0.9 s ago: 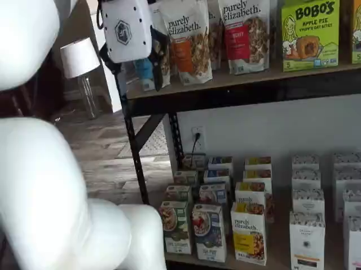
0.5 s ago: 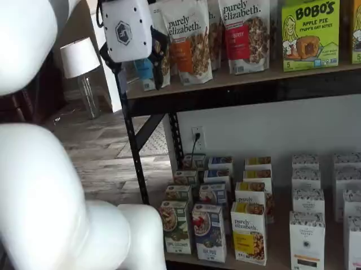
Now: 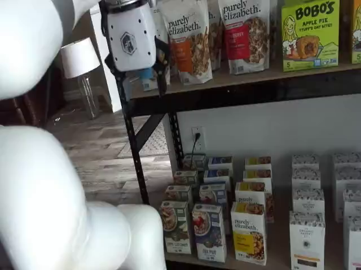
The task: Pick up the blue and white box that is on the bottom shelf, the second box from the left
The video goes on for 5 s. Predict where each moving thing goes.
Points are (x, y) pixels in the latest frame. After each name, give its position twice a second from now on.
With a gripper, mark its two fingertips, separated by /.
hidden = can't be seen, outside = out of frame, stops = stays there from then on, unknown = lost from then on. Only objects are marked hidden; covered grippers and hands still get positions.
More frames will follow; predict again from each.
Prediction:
gripper: (129, 95)/(161, 92) (137, 113)/(167, 110) (146, 139)/(174, 137) (152, 160)/(179, 160) (159, 173)/(185, 173) (164, 178)/(189, 179) (168, 184)/(192, 185) (168, 188)/(191, 189) (175, 191)/(198, 191) (180, 201)/(203, 201) (182, 206)/(204, 206)

